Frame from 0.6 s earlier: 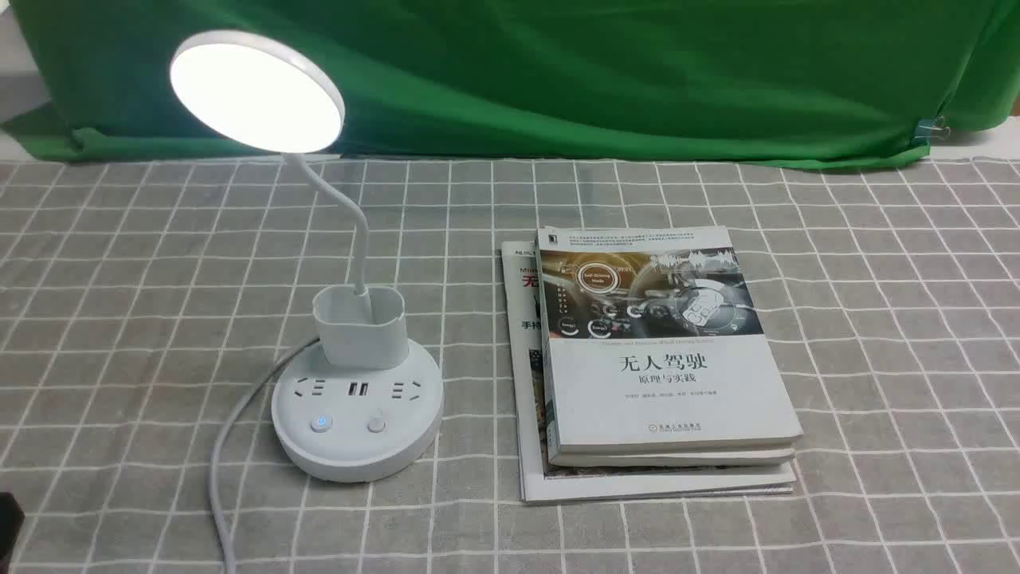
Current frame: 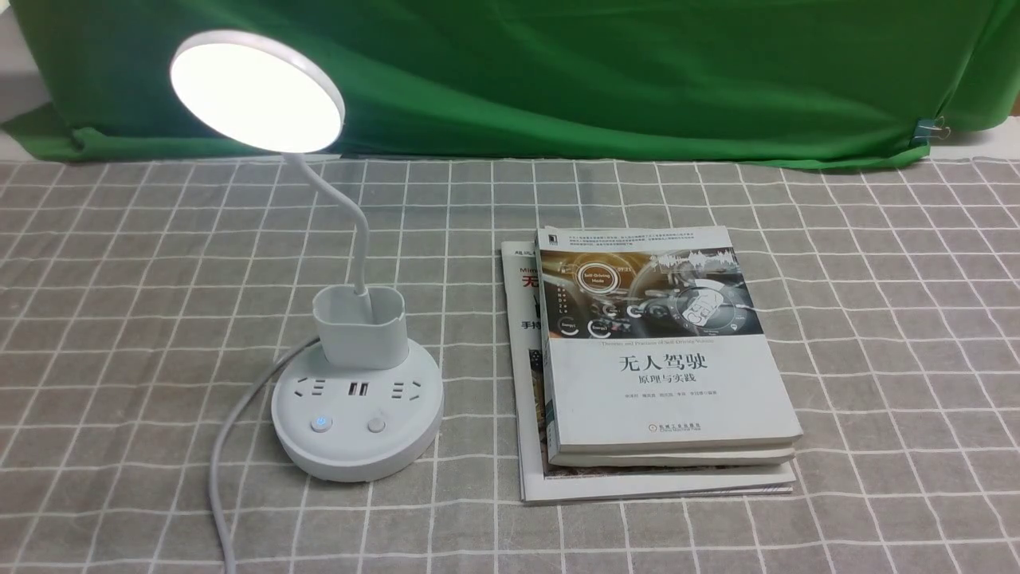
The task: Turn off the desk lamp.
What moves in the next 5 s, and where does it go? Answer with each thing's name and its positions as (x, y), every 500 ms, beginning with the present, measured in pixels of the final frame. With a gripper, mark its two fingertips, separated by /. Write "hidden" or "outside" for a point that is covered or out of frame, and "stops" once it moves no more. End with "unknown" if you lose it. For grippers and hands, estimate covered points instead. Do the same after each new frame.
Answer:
robot's left gripper: outside outside (38, 455)/(38, 455) (262, 467)/(262, 467) (382, 424)/(382, 424) (388, 422)/(388, 422) (390, 425)/(390, 425) (391, 441)/(391, 441) (387, 435)/(387, 435) (387, 430)/(387, 430) (391, 418)/(391, 418)

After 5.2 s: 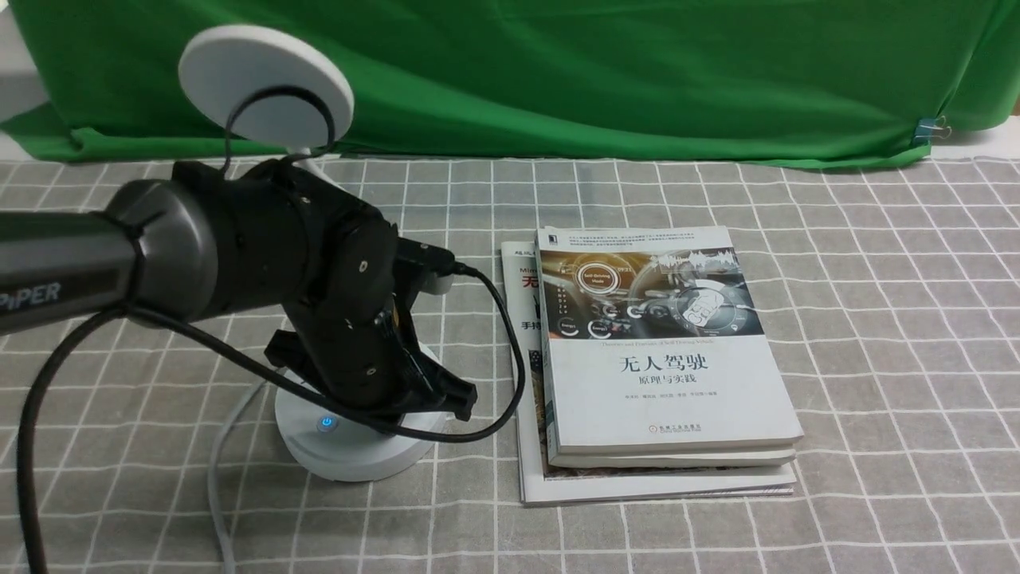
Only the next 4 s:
robot's left gripper: (392, 427)/(393, 427) (388, 412)/(388, 412) (389, 425)/(389, 425) (350, 451)/(350, 451) (262, 473)/(262, 473) (202, 475)/(202, 475) outside outside outside

